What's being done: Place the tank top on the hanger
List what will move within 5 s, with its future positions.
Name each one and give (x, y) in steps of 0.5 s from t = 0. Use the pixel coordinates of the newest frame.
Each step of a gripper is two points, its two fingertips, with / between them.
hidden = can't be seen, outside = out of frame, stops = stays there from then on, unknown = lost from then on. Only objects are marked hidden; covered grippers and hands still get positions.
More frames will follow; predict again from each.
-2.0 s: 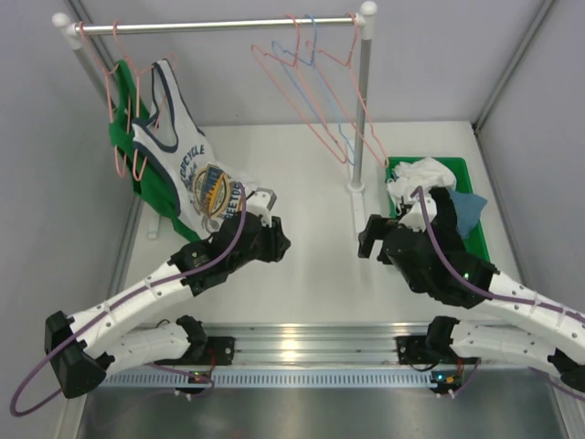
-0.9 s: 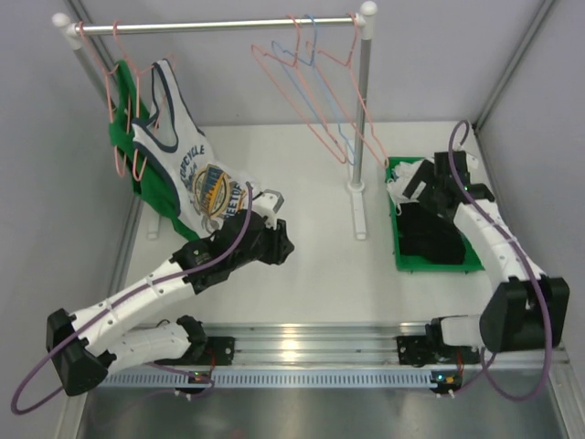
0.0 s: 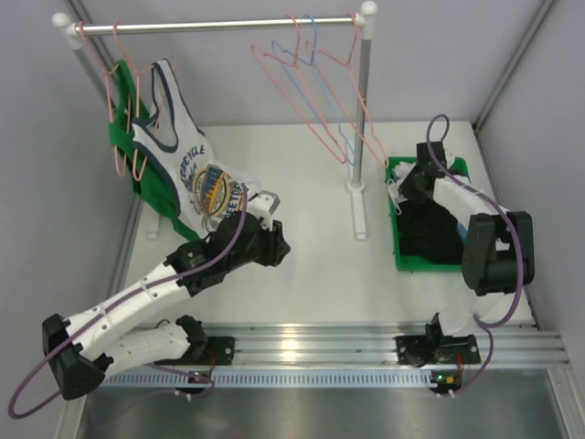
white tank top: (419, 181) (415, 179) (411, 201) (377, 223) (327, 254) (301, 272) stops
robot's left gripper: (279, 245)/(289, 248) (278, 244)/(287, 247) (277, 241)/(287, 245) (282, 239)/(293, 244) (275, 236)/(287, 242) (267, 254)/(278, 257) (280, 266)/(290, 269) (296, 258)/(305, 260) (296, 257)/(304, 259) (298, 258)/(299, 258) (295, 255)/(295, 255)
robot's right gripper: (401, 193)/(404, 195) (414, 176)/(415, 176) (436, 149)/(437, 149) (392, 177)/(393, 177) (323, 223)/(324, 223) (291, 232)/(306, 231) (330, 242)/(339, 241) (347, 266)/(354, 266) (343, 269)/(349, 269) (341, 272)/(347, 272) (338, 280)/(344, 280)

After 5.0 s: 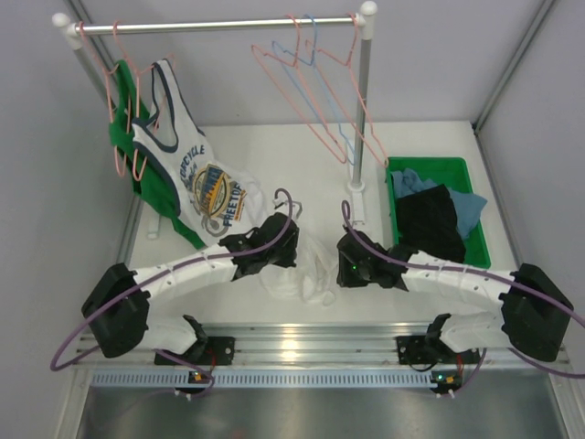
white tank top: (301, 272) (300, 272) (299, 272) (298, 264) (316, 256) (309, 225) (312, 251) (311, 259) stops
robot's left gripper: (295, 255)/(295, 255) (293, 251)/(293, 251) (290, 251)/(290, 251) (283, 233)/(283, 233) (266, 186)/(266, 186) (258, 154)/(258, 154) (271, 256)/(271, 256) (277, 286)/(277, 286) (266, 293)/(273, 293) (278, 214)/(290, 215) (289, 94)/(313, 90)
robot's right gripper: (338, 280)/(344, 280) (331, 292)/(338, 291) (335, 293)/(336, 293) (347, 241)/(348, 241) (367, 188)/(368, 188) (378, 158)/(379, 158) (371, 261)/(372, 261) (369, 289)/(374, 290) (361, 274)/(376, 276) (357, 264)/(374, 264) (355, 272)/(371, 270)

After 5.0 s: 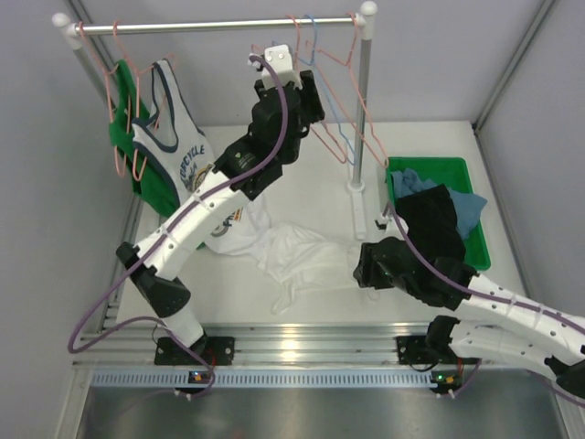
pink wire hanger: (301, 91) (296, 91) (288, 92) (283, 91) (279, 90) (278, 91) (272, 89) (261, 85) (256, 91) (252, 143) (248, 206)
robot's left gripper: (288, 94)/(313, 89) (284, 92)/(304, 88) (275, 94)/(288, 92) (267, 92)/(275, 91) (268, 96)/(274, 96) (272, 98)/(275, 98) (273, 98)/(274, 98) (261, 86)/(261, 86) (257, 96)/(257, 96) (239, 121)/(239, 121) (238, 208)/(239, 208)
robot's right gripper: (355, 272)/(371, 271) (358, 272)/(374, 271) (358, 274)/(374, 272) (358, 274)/(374, 273) (358, 275)/(374, 273) (358, 275)/(374, 274) (358, 276)/(374, 275) (358, 276)/(374, 275) (359, 278)/(374, 276) (359, 278)/(375, 277) (363, 290)/(377, 289)

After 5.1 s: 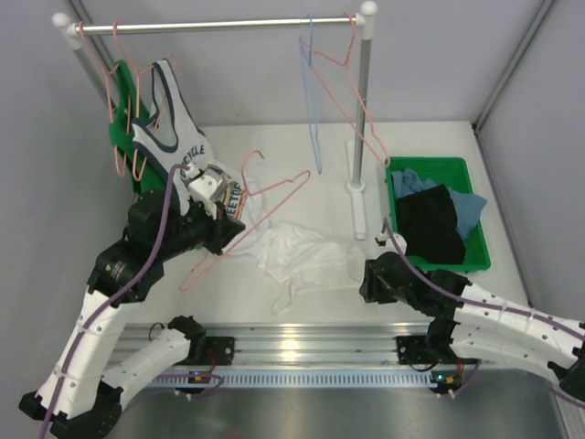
pink wire hanger: (248, 219) (259, 244) (266, 250) (270, 253) (273, 262) (281, 272) (296, 275) (315, 274) (328, 271) (336, 269) (343, 268)
robot's left gripper: (243, 224)/(244, 224) (257, 253)/(257, 253) (263, 255)/(263, 255) (266, 257)/(266, 258) (268, 264)/(268, 264) (274, 279)/(274, 279) (291, 280)/(291, 280) (312, 281)/(312, 281) (323, 276)/(323, 277) (334, 274)/(334, 274) (341, 273)/(341, 274)
robot's right gripper: (361, 290)/(374, 289) (350, 287)/(360, 284) (349, 282)/(362, 278) (352, 284)/(361, 281) (356, 285)/(359, 284) (359, 264)/(360, 264) (362, 260)/(364, 260) (361, 252)/(362, 252) (360, 246)/(361, 246) (362, 244)/(369, 243) (359, 237)/(372, 234)

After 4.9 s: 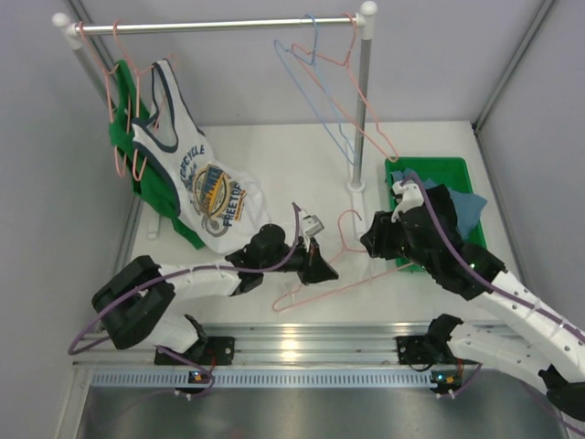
pink wire hanger: (343, 269) (345, 267) (346, 265) (348, 266) (346, 266) (352, 271) (356, 273) (356, 273) (356, 273) (356, 273) (350, 268)
robot's left gripper: (338, 275)/(338, 275) (344, 272)/(344, 272) (345, 271)/(345, 271) (345, 268)/(345, 269) (333, 256)/(341, 262) (313, 245)/(324, 250) (271, 271)/(284, 273) (260, 306)/(271, 306) (270, 307)/(278, 307) (275, 308)/(275, 308) (282, 294)/(282, 294)
robot's right gripper: (362, 237)/(376, 235) (346, 238)/(359, 234) (343, 239)/(352, 236) (346, 237)/(349, 236) (346, 237)/(349, 236) (350, 243)/(353, 242) (354, 246)/(356, 245) (355, 247)/(357, 246) (355, 247)/(357, 246) (355, 247)/(357, 246) (353, 241)/(356, 240)

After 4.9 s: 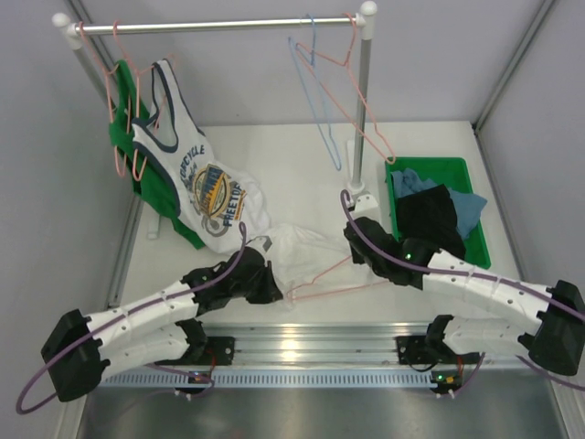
pink wire hanger: (351, 269) (344, 262) (336, 253) (329, 238) (328, 235) (329, 236) (328, 237) (328, 238) (330, 241) (326, 238) (311, 230)
robot's left gripper: (281, 297)/(281, 297) (284, 284)/(284, 284) (296, 255)/(296, 255) (302, 237)/(302, 237) (289, 221)/(303, 227) (292, 243)/(305, 254) (295, 236)/(308, 247) (299, 234)/(310, 245) (312, 249)/(312, 249) (310, 251)/(310, 251) (300, 249)/(301, 249)
robot's right gripper: (354, 243)/(357, 242) (349, 237)/(352, 236) (336, 227)/(339, 226) (329, 208)/(332, 207) (328, 206)/(331, 205) (327, 208)/(330, 207) (327, 209)/(330, 208) (327, 210)/(330, 208) (327, 209)/(330, 208) (321, 213)/(332, 209) (307, 213)/(342, 199)

